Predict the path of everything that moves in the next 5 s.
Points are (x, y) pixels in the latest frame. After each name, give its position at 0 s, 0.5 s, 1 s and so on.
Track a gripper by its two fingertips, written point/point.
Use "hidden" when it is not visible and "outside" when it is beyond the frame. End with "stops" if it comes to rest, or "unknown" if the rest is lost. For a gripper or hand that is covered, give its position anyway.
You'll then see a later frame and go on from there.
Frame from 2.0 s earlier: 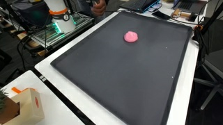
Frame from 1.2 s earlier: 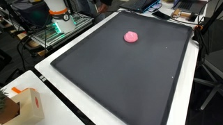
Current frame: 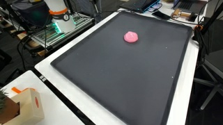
thin wooden stick: (96, 8) (96, 8) (102, 8) (112, 14) (119, 25) (121, 34) (123, 39) (126, 40) (128, 37) (132, 31) (136, 24)
gripper: (94, 5)/(95, 3) (94, 5)/(95, 3) (97, 4)/(98, 2) (110, 12)/(110, 10) (117, 26)/(117, 24) (119, 37)/(119, 34) (120, 42)/(121, 40) (123, 43)/(124, 41) (125, 43)/(126, 41) (130, 37)/(131, 35) (135, 25)/(136, 23)

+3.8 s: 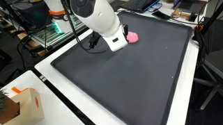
thin wooden stick: (127, 40) (130, 33) (134, 27) (138, 21) (141, 19) (141, 20) (140, 18) (139, 15) (138, 17) (139, 19) (139, 20)
gripper: (124, 43)/(125, 41) (128, 41)/(128, 39) (133, 30)/(134, 28) (138, 20)/(138, 18) (142, 17)/(142, 16) (142, 18)/(142, 16) (143, 15)/(143, 14) (142, 10)/(142, 10) (141, 12)/(141, 12) (141, 15)/(141, 15) (142, 16)/(142, 16)

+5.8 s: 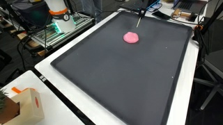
thin wooden stick: (139, 22) (139, 22) (140, 23) (143, 26) (145, 28) (144, 29) (139, 31) (135, 32) (135, 23) (135, 13) (135, 3)
gripper: (141, 17)/(141, 18) (142, 17)/(142, 18) (143, 18)/(143, 19) (146, 21)/(146, 21) (149, 24)/(149, 24) (146, 26)/(147, 26) (141, 28)/(141, 27) (137, 29)/(138, 28) (135, 26)/(137, 25) (135, 14)/(136, 13) outside

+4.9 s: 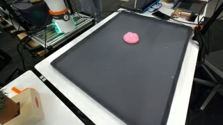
thin wooden stick: (136, 4) (134, 1) (135, 1) (139, 3) (136, 14) (134, 22) (133, 26) (133, 29) (132, 31) stops
gripper: outside outside outside outside (137, 11)/(138, 11) (134, 20)/(135, 19) (134, 24)/(135, 23) (133, 27)/(134, 26) (132, 29)/(133, 28) (132, 30)/(133, 29) (132, 31)/(133, 30)

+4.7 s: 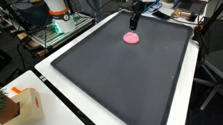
thin wooden stick: (132, 32) (132, 33) (132, 34) (132, 33) (132, 33) (134, 30) (136, 21) (138, 13) (140, 8) (140, 8) (141, 14)
gripper: (132, 31)/(133, 30) (132, 32)/(133, 31) (132, 32)/(132, 31) (132, 32)/(132, 31) (132, 32)/(133, 31) (135, 27)/(136, 26) (138, 17)/(139, 16) (139, 7)/(140, 6) (140, 3)/(141, 3) (140, 4)/(141, 3) (141, 7)/(143, 6)

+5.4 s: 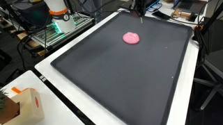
thin wooden stick: (141, 19) (136, 25) (128, 32) (125, 35) (124, 37) (123, 38) (124, 37) (126, 33) (132, 27) (141, 25) (146, 24)
gripper: (140, 18)/(141, 15) (134, 26)/(135, 24) (126, 31)/(127, 29) (122, 35)/(123, 33) (121, 37)/(122, 35) (120, 38)/(121, 36) (123, 36)/(124, 34) (127, 31)/(127, 29) (132, 25)/(133, 23) (145, 21)/(144, 20) (150, 19)/(149, 19)

